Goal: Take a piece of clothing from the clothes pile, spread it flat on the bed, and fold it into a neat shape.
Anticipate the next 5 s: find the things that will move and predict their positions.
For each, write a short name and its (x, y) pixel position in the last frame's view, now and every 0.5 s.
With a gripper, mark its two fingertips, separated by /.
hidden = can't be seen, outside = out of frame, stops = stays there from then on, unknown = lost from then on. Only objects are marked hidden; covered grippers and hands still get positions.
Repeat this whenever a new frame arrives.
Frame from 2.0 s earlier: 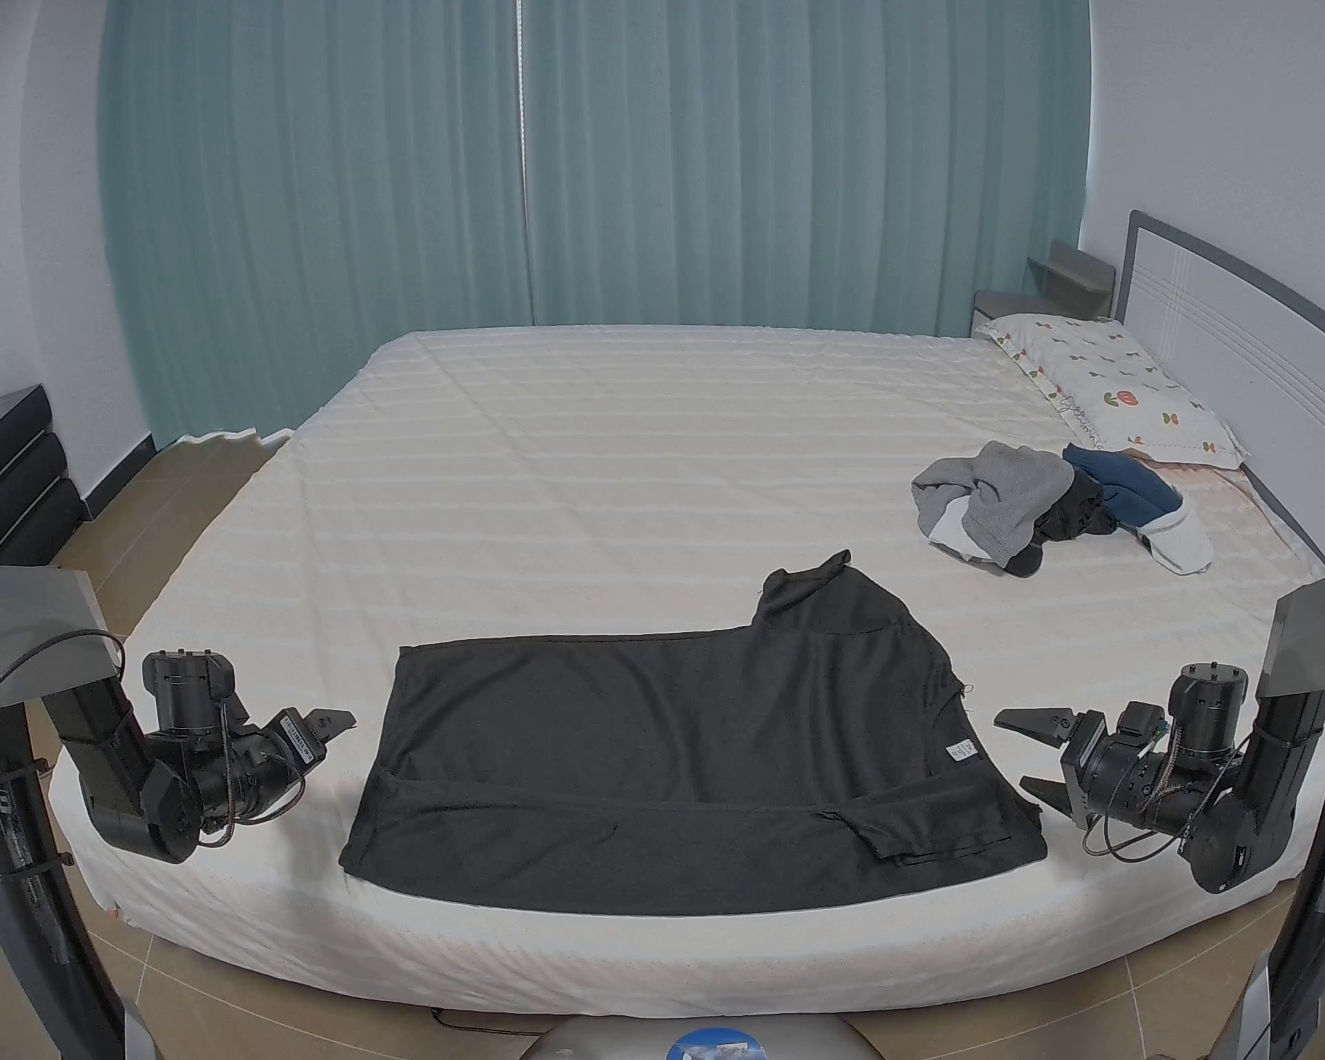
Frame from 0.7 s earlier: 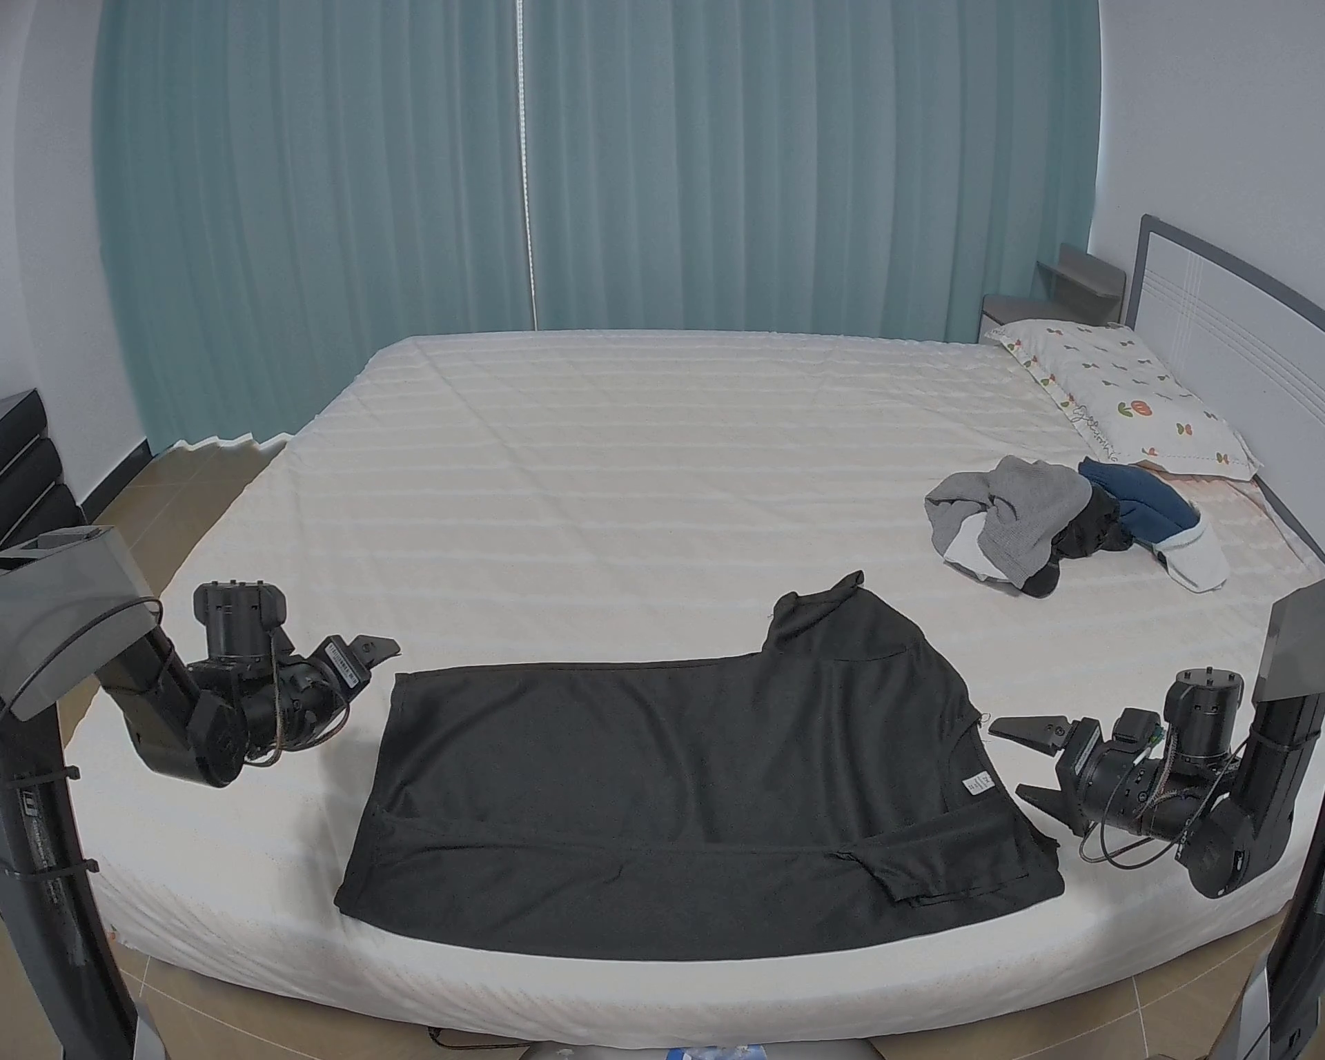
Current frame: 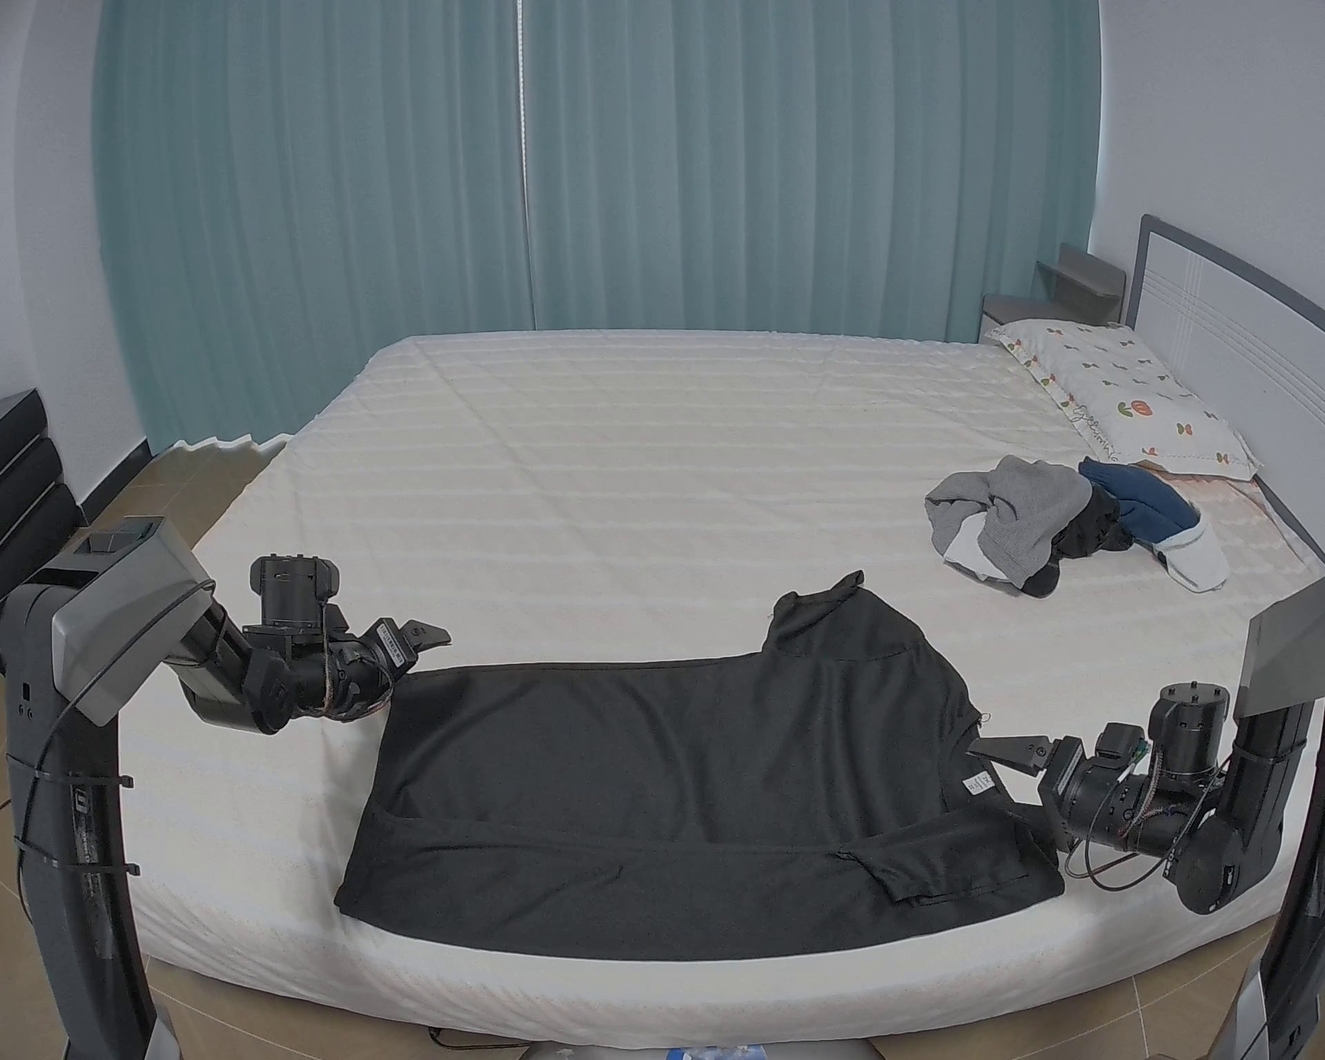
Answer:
black T-shirt: (710, 793) (710, 793) (710, 793) (708, 792) (706, 789) (706, 789) (706, 789) (706, 789) (700, 786) (692, 780) (685, 768)
robot's left gripper: (387, 690)/(443, 641) (395, 691)/(449, 644) (419, 676)/(423, 673) (400, 657)/(403, 654) (394, 646)/(397, 643) (393, 650)/(396, 647) (394, 652)/(397, 649) (394, 653)/(397, 650) (390, 650)/(393, 647) (368, 637)/(370, 634) (352, 625)/(354, 621)
robot's right gripper: (975, 740)/(1003, 798) (970, 748)/(997, 805) (972, 742)/(1000, 799) (963, 688)/(996, 743) (937, 613)/(989, 658) (896, 593)/(953, 629) (884, 589)/(939, 625) (913, 614)/(916, 616) (929, 594)/(932, 596) (942, 569)/(945, 572) (943, 578)/(945, 580)

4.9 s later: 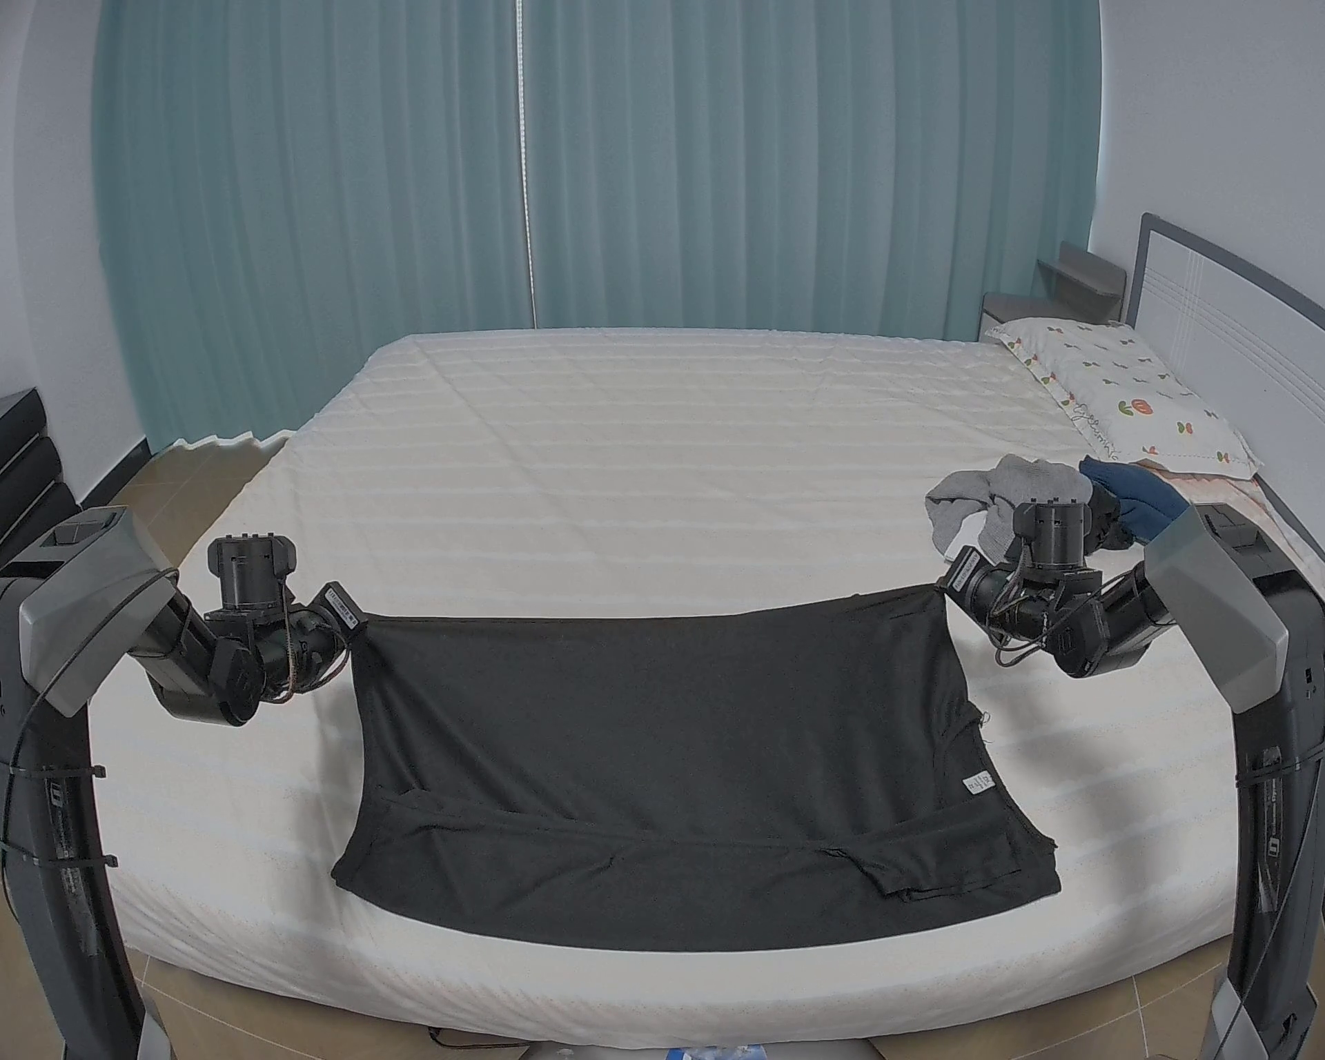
black T-shirt: (685, 768) (685, 770) (689, 768) (692, 768) (690, 790) (697, 816) (704, 831) stops
robot's left gripper: (353, 626)/(356, 623) (352, 632)/(355, 629) (358, 635)/(361, 632) (365, 633)/(368, 631) (354, 653)/(358, 651) (344, 734)/(348, 733) (343, 767)/(347, 766) (324, 782)/(376, 775) (308, 762)/(384, 740) (352, 754)/(417, 710) (386, 746)/(394, 740)
robot's right gripper: (944, 579)/(947, 581) (950, 580)/(953, 583) (972, 575)/(974, 578) (976, 576)/(979, 579) (981, 615)/(983, 618) (997, 702)/(1000, 704) (998, 765)/(1001, 766) (981, 768)/(1007, 779) (974, 714)/(1022, 767) (981, 695)/(1016, 765) (979, 707)/(1014, 777)

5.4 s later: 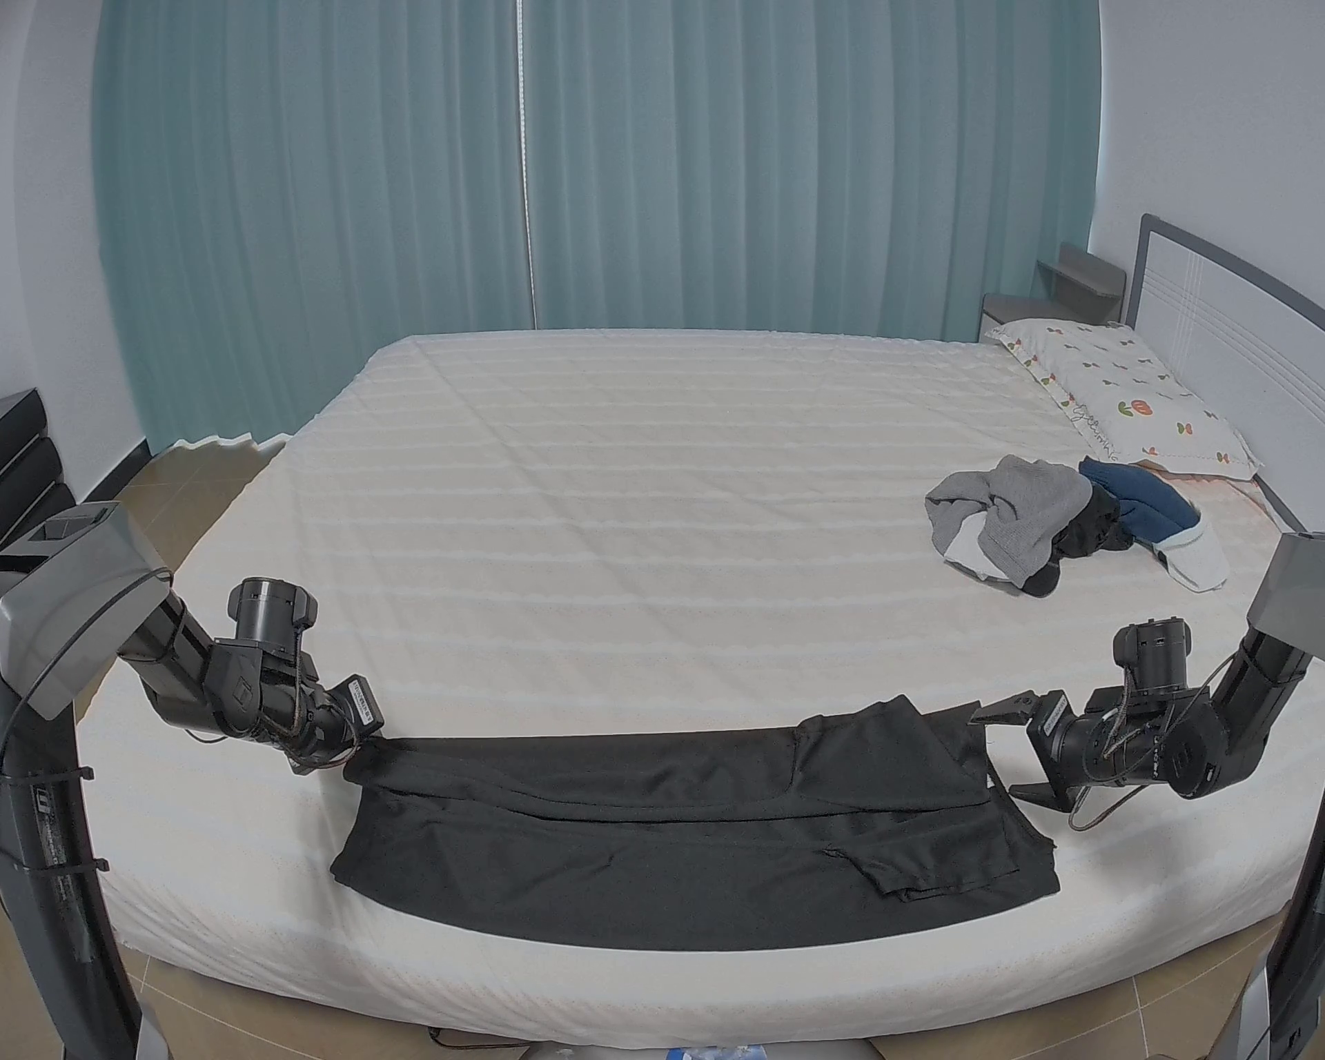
black T-shirt: (704, 830) (704, 830) (704, 826) (704, 805) (704, 797) (703, 797) (701, 796) (699, 792) (695, 785) (691, 778) (687, 771)
robot's left gripper: (372, 737)/(376, 734) (352, 742)/(395, 714) (316, 730)/(380, 675) (349, 772)/(411, 713) (368, 765)/(429, 706) (380, 741)/(387, 734) (373, 695)/(377, 691) (371, 687)/(375, 682) (374, 688)/(378, 683) (373, 685)/(377, 680) (373, 627)/(376, 621)
robot's right gripper: (979, 710)/(1014, 779) (980, 703)/(1015, 771) (998, 675)/(1032, 749) (986, 696)/(1020, 771) (973, 697)/(1007, 774) (965, 688)/(998, 769) (928, 687)/(965, 768) (915, 698)/(951, 778) (915, 705)/(952, 780) (944, 722)/(946, 726) (968, 605)/(969, 609)

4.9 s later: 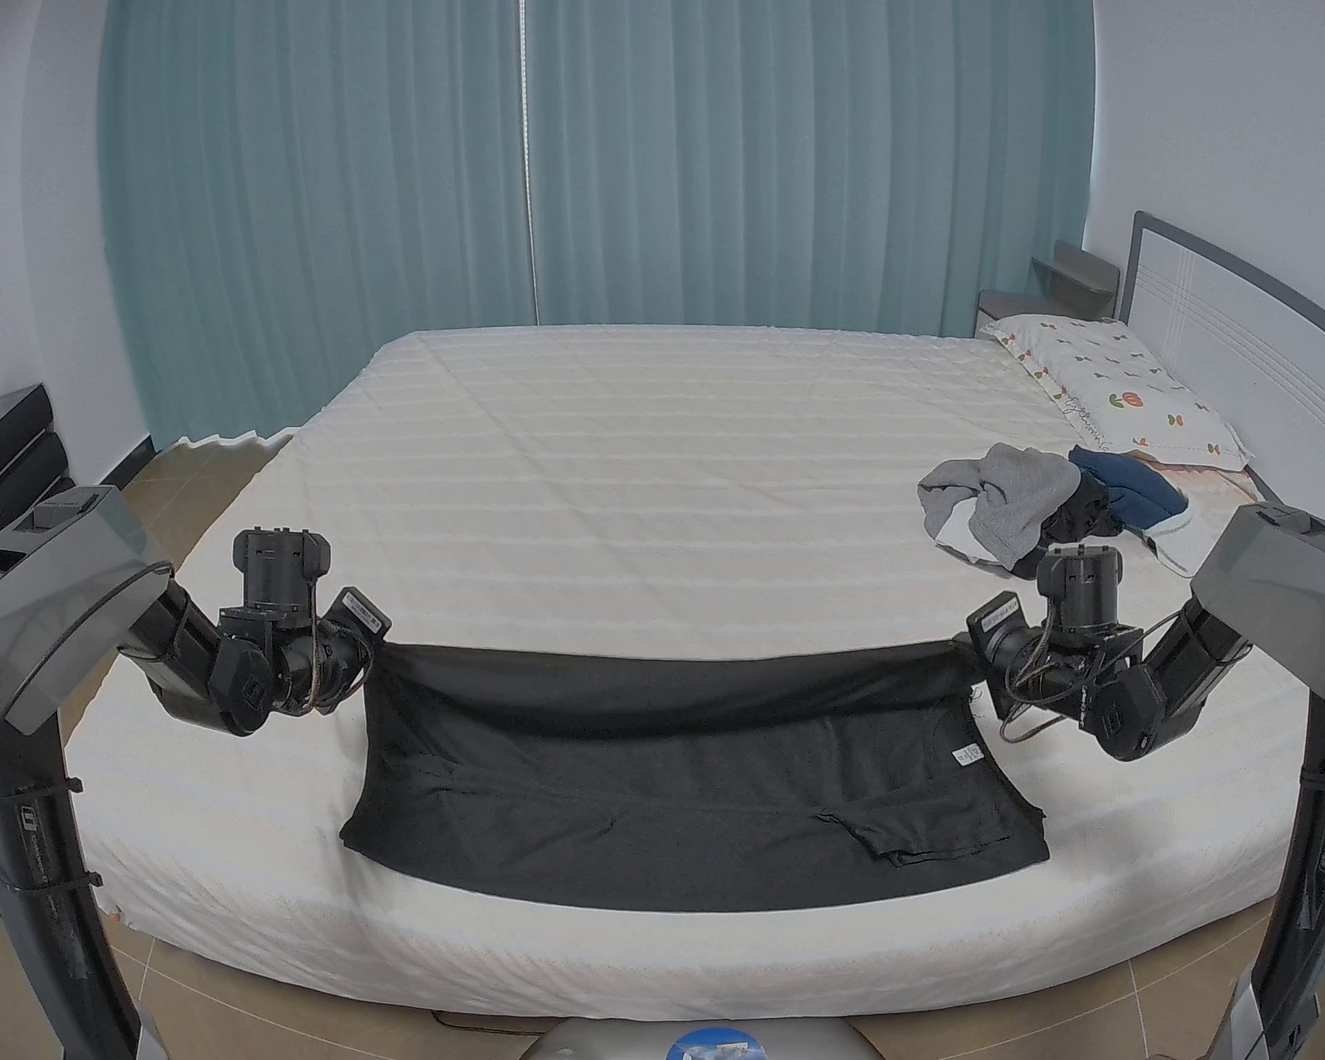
black T-shirt: (687, 772) (686, 765) (688, 753) (693, 760) (707, 783) stops
robot's left gripper: (372, 636)/(376, 631) (367, 640)/(370, 635) (359, 611)/(362, 606) (362, 630)/(365, 624) (367, 709)/(371, 705) (354, 753)/(399, 722) (343, 730)/(409, 679) (383, 720)/(410, 698) (377, 701)/(381, 698) (332, 740)/(392, 685) (354, 759)/(400, 719)
robot's right gripper: (964, 619)/(966, 624) (970, 645)/(971, 649) (962, 587)/(964, 591) (961, 600)/(963, 604) (969, 715)/(972, 718) (956, 741)/(978, 764) (977, 690)/(1025, 748) (989, 680)/(1033, 741) (987, 684)/(1031, 745) (986, 689)/(1030, 750) (981, 695)/(1026, 755)

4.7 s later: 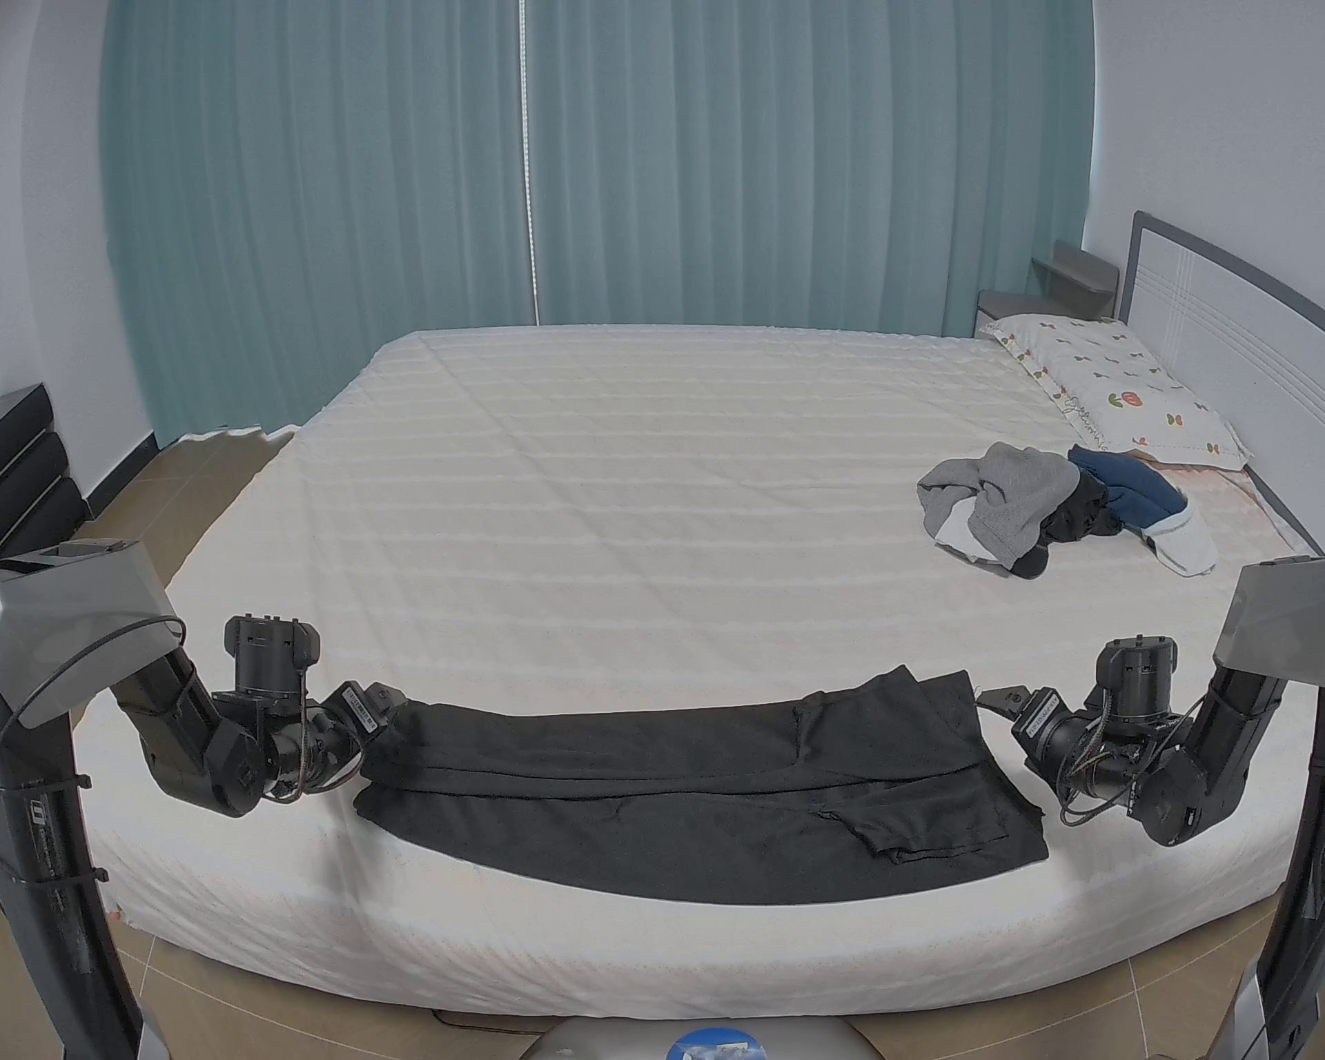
robot's left gripper: (339, 758)/(401, 704) (379, 746)/(385, 741) (371, 684)/(374, 681) (363, 581)/(366, 577) (346, 664)/(350, 662) (350, 718)/(353, 716) (354, 720)/(358, 717) (362, 722)/(366, 720) (365, 717)/(369, 715) (365, 715)/(368, 712) (358, 732)/(362, 730)
robot's right gripper: (985, 692)/(1029, 752) (980, 696)/(1025, 756) (971, 702)/(1018, 761) (964, 702)/(1007, 765) (956, 708)/(1000, 772) (963, 695)/(1004, 761) (942, 694)/(986, 755) (953, 726)/(963, 740) (981, 724)/(984, 727) (996, 726)/(998, 729) (996, 730)/(998, 733)

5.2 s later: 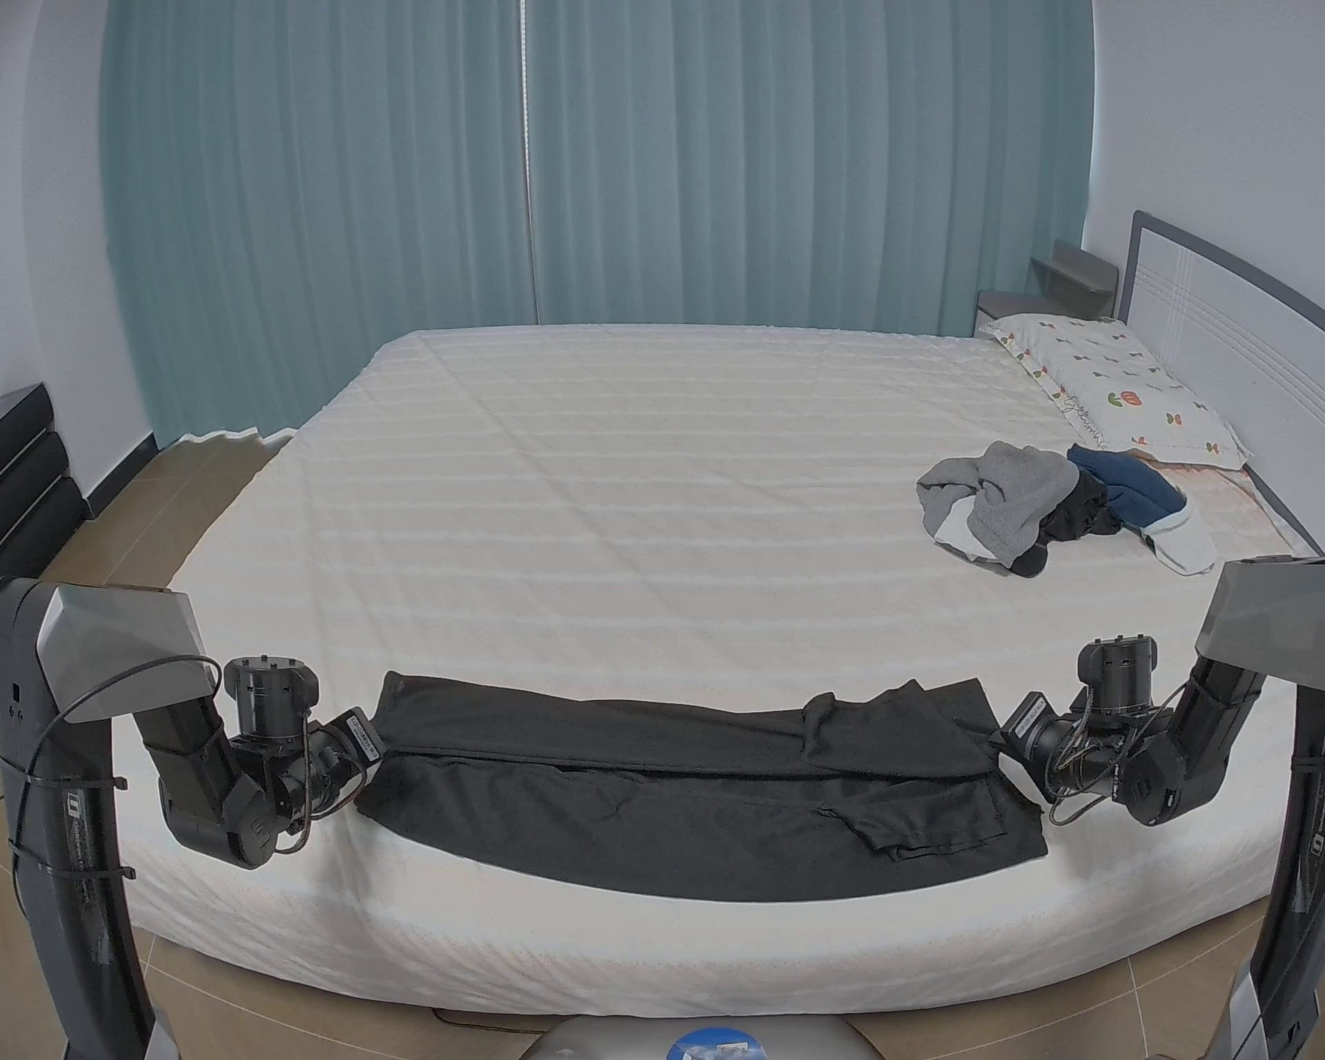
robot's left gripper: (360, 737)/(364, 735) (331, 749)/(393, 710) (342, 768)/(403, 726) (337, 812)/(401, 772) (364, 805)/(387, 791) (349, 823)/(353, 821) (322, 835)/(371, 812) (342, 773)/(412, 735) (360, 746)/(435, 734) (369, 754)/(444, 746) (394, 759)/(426, 756)
robot's right gripper: (998, 731)/(1001, 735) (976, 710)/(1017, 767) (999, 681)/(1041, 746) (1016, 693)/(1049, 767) (1021, 687)/(1053, 761) (1022, 692)/(1053, 765) (1019, 698)/(1051, 770) (1019, 701)/(1051, 773) (1015, 705)/(1047, 777) (1006, 712)/(1040, 783) (1003, 713)/(1037, 784)

